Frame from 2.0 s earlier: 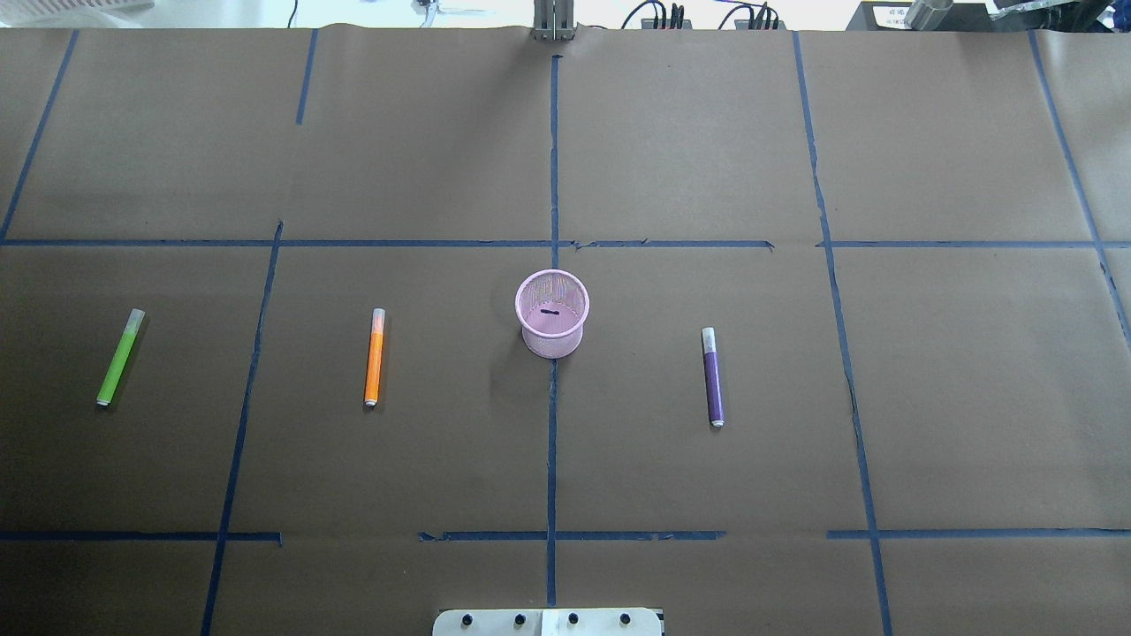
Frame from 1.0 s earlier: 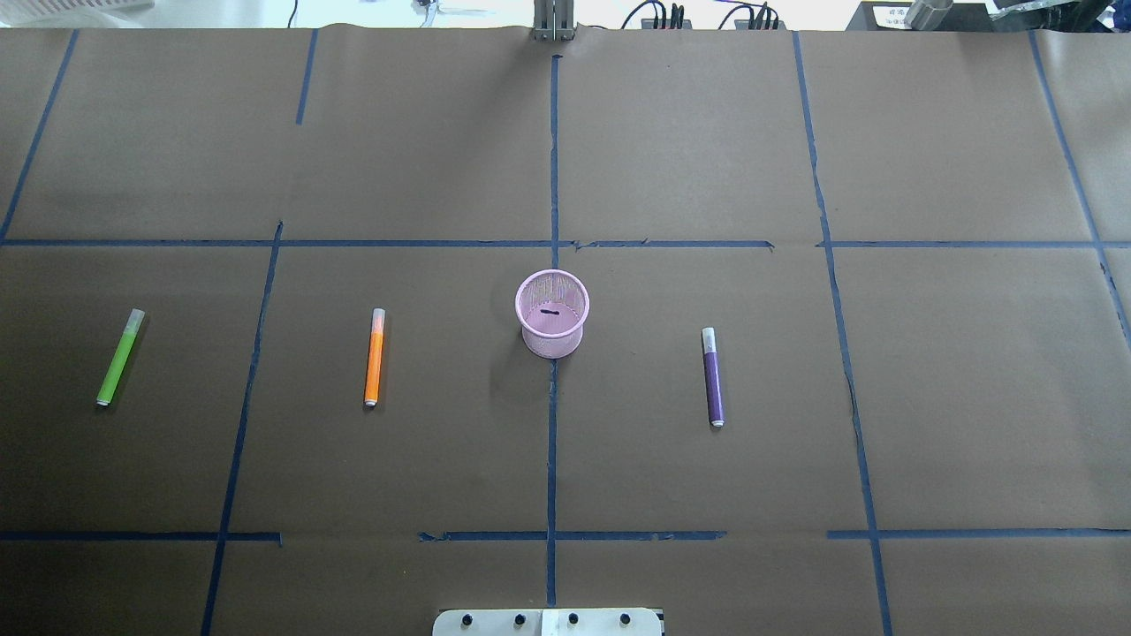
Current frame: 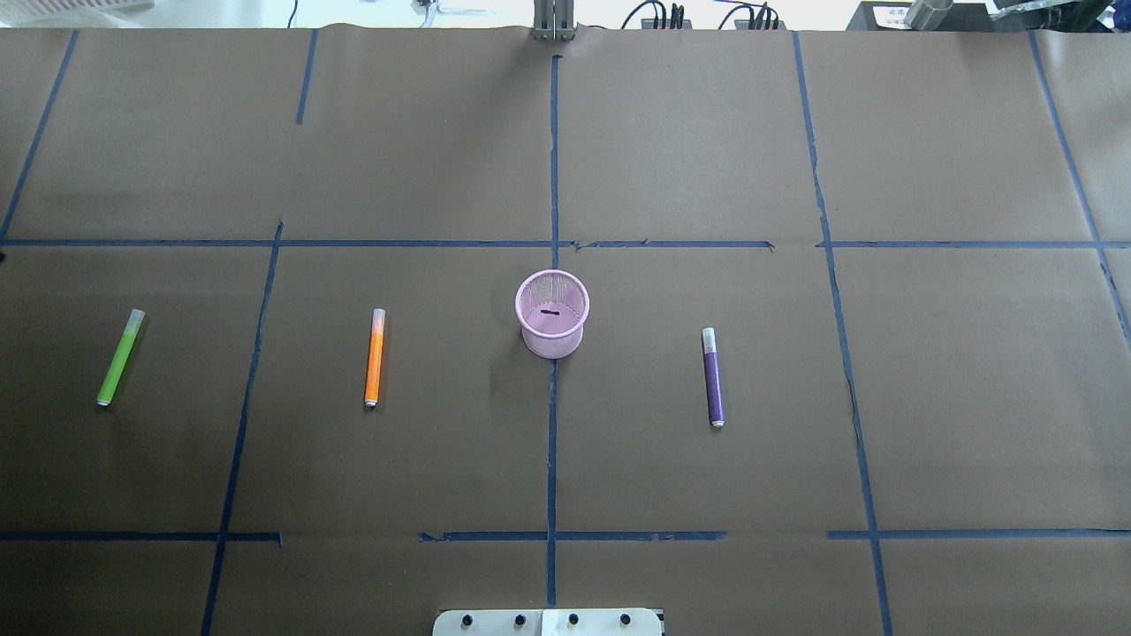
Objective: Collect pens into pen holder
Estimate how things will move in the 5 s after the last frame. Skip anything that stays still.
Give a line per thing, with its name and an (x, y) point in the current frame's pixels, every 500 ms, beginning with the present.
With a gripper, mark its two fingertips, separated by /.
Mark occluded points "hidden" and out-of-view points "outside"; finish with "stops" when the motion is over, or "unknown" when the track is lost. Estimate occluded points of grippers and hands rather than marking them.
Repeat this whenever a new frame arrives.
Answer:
robot's left gripper: outside/(37, 268) (11, 255)/(72, 272) (22, 259)/(81, 276) (30, 262)/(88, 279) (32, 261)/(90, 277) (38, 265)/(97, 281) (77, 289)/(134, 303) (106, 303)/(162, 317) (112, 305)/(167, 320) (133, 313)/(158, 319) (146, 312)/(155, 315)

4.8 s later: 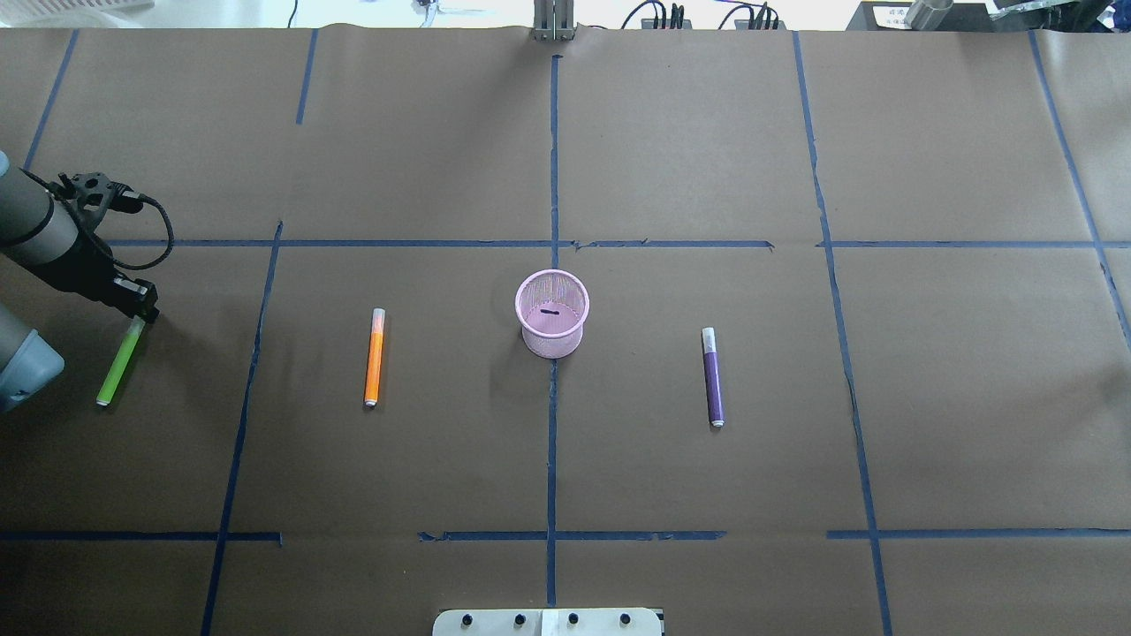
green highlighter pen: (122, 359) (131, 352) (143, 307) (236, 233) (332, 158) (437, 184) (543, 219) (553, 255) (551, 280) (552, 294) (553, 304)
robot's left gripper: (143, 314)/(152, 317) (150, 308)/(159, 310) (165, 250)/(174, 253) (234, 152)/(243, 155) (345, 96)/(355, 98) (468, 117)/(478, 118) (544, 153)/(555, 153) (548, 195)/(558, 196) (545, 229)/(554, 230) (546, 235)/(556, 236) (524, 230)/(577, 237)

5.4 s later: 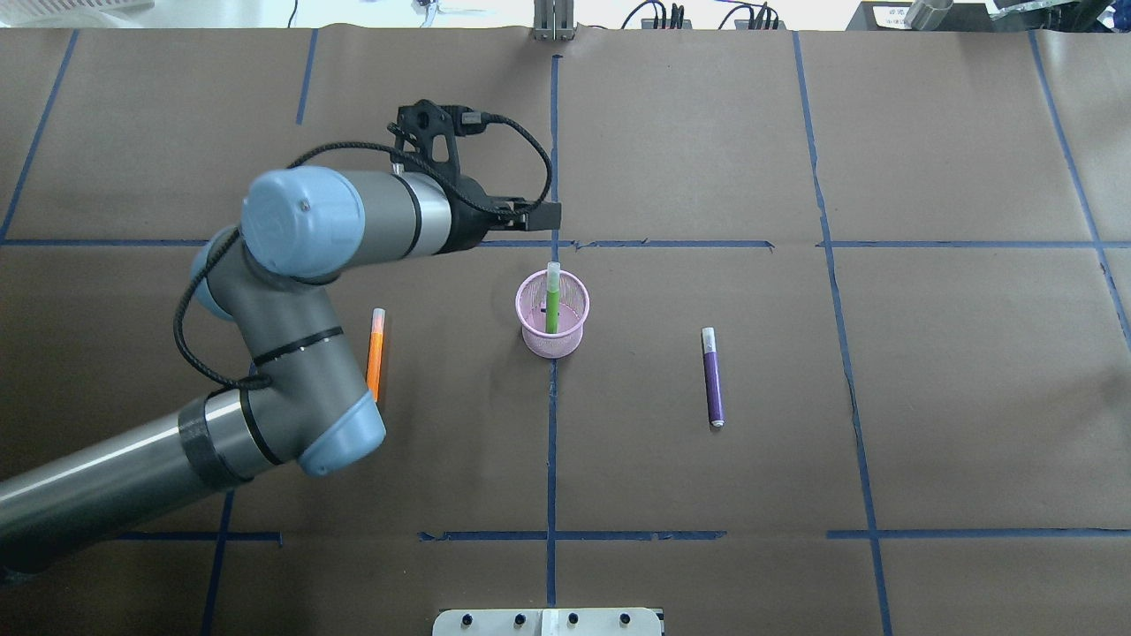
yellow highlighter pen: hidden hidden hidden hidden hidden hidden hidden (1085, 171) (994, 158) (889, 143) (784, 128)
robot's left gripper: (487, 202)/(550, 206) (422, 168)/(487, 165) (374, 178)/(441, 169) (351, 186)/(419, 177) (341, 188)/(409, 178) (311, 214)/(380, 209) (329, 276)/(397, 281) (332, 322)/(394, 331) stops
robot's right gripper: outside outside outside outside outside outside outside (1084, 177)/(1094, 173) (1047, 144)/(1057, 139) (966, 131)/(977, 127) (775, 121)/(787, 117)

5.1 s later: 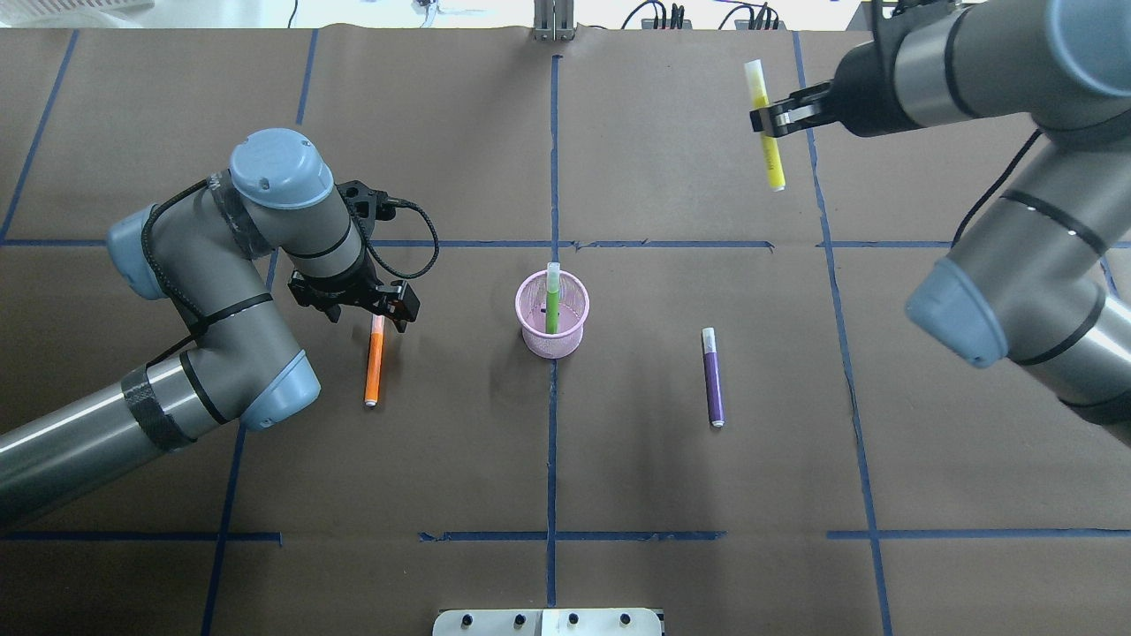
yellow highlighter pen: (765, 125) (672, 138) (562, 168) (539, 228) (538, 272) (545, 288) (549, 302) stops
orange highlighter pen: (375, 359) (375, 359) (375, 359) (375, 359) (375, 359) (375, 359) (375, 359) (373, 359) (367, 354) (359, 320) (362, 271)
robot's left gripper: (340, 318)/(401, 328) (341, 319)/(402, 328) (342, 318)/(403, 328) (341, 318)/(402, 328) (341, 318)/(402, 329) (341, 319)/(402, 329) (341, 319)/(402, 329) (348, 323)/(396, 331) (368, 328)/(379, 330) (362, 296)/(373, 297) (360, 242)/(372, 244)
robot's right gripper: (751, 122)/(763, 117) (630, 140)/(642, 135) (545, 169)/(558, 165) (519, 233)/(532, 230) (530, 263)/(543, 259) (525, 269)/(556, 260) (510, 263)/(577, 243) (546, 214)/(614, 198) (654, 180)/(721, 167) (694, 211)/(762, 201) (681, 270)/(747, 260)

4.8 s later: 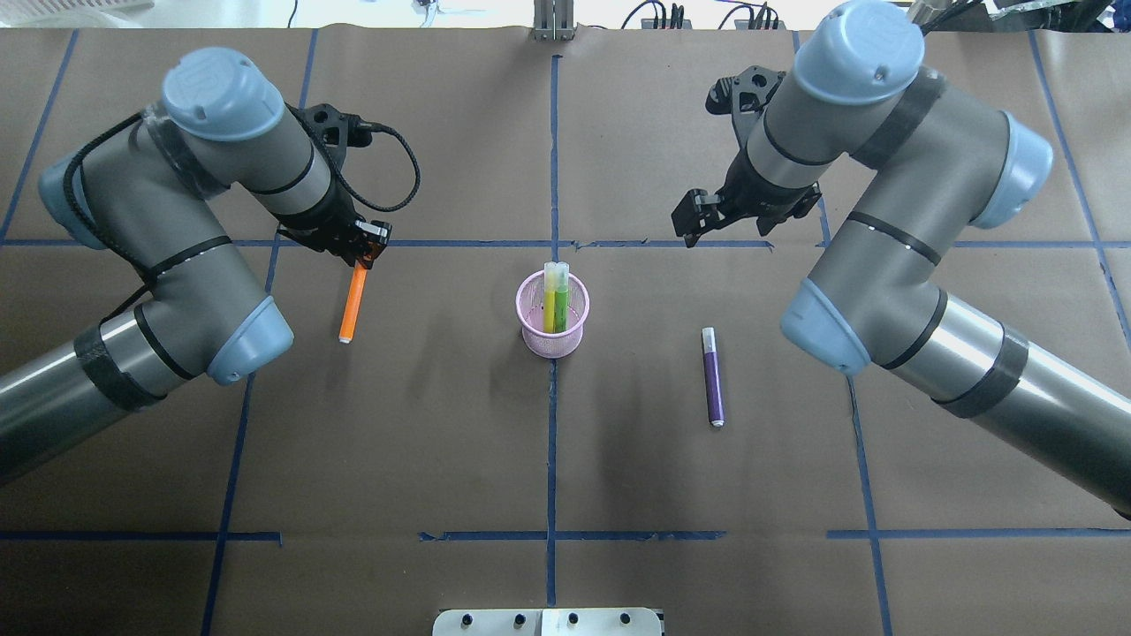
orange highlighter pen: (355, 291) (368, 251) (394, 212) (428, 173) (467, 151) (506, 139) (534, 160) (537, 181) (528, 240) (541, 282) (543, 295)
robot's left gripper: (359, 263)/(370, 265) (368, 223)/(380, 224) (390, 178)/(403, 179) (421, 138)/(434, 138) (445, 112)/(459, 111) (502, 102)/(515, 100) (517, 124)/(530, 121) (521, 167)/(534, 165) (514, 215)/(526, 214) (529, 253)/(541, 252) (532, 265)/(544, 264)
robot's right gripper: (689, 242)/(756, 232) (681, 292)/(745, 284) (681, 313)/(745, 310) (682, 323)/(747, 324) (680, 332)/(742, 335) (670, 331)/(732, 336) stops

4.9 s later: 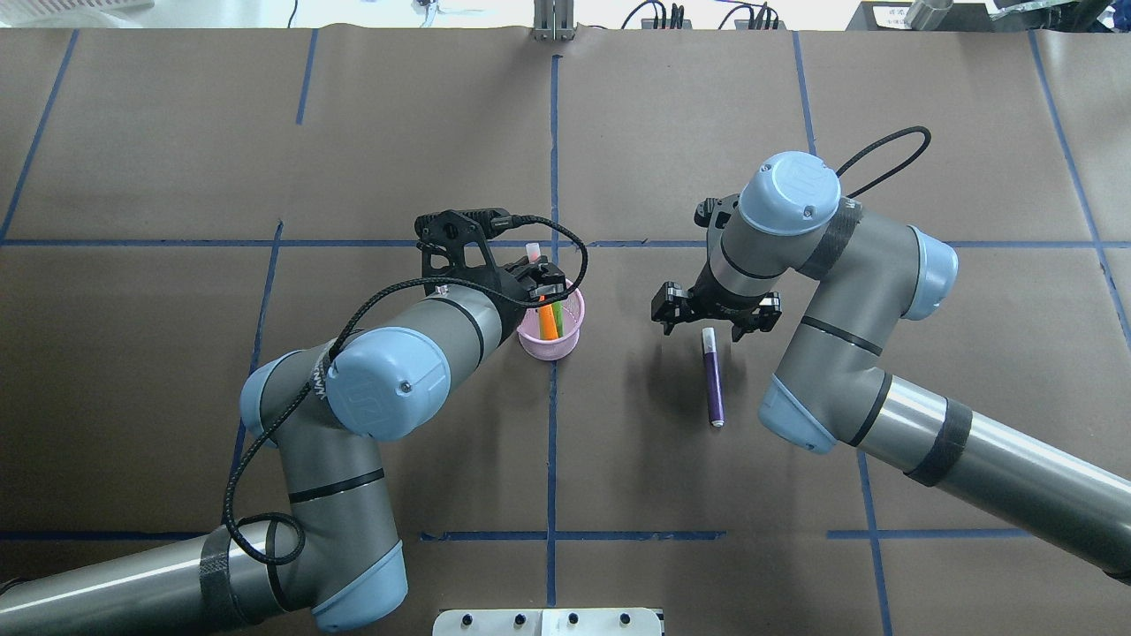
purple highlighter pen: (712, 376) (712, 376) (712, 376) (712, 376) (712, 376) (711, 376) (706, 375) (712, 355) (722, 322) (730, 282) (711, 224)
robot's left gripper: (532, 264)/(544, 264) (520, 267)/(557, 266) (501, 261)/(570, 258) (474, 225)/(544, 220) (402, 176)/(473, 164) (356, 150)/(429, 136) (254, 97)/(331, 87) (197, 88)/(274, 78) (106, 90)/(184, 92) outside/(41, 91) outside
robot's right gripper: (668, 330)/(730, 336) (669, 330)/(731, 336) (669, 330)/(731, 336) (672, 331)/(731, 337) (681, 335)/(725, 340) (693, 336)/(711, 338) (699, 337)/(709, 338) (709, 319)/(719, 320) (716, 280)/(727, 282) (728, 229)/(739, 231) (711, 152)/(723, 153)

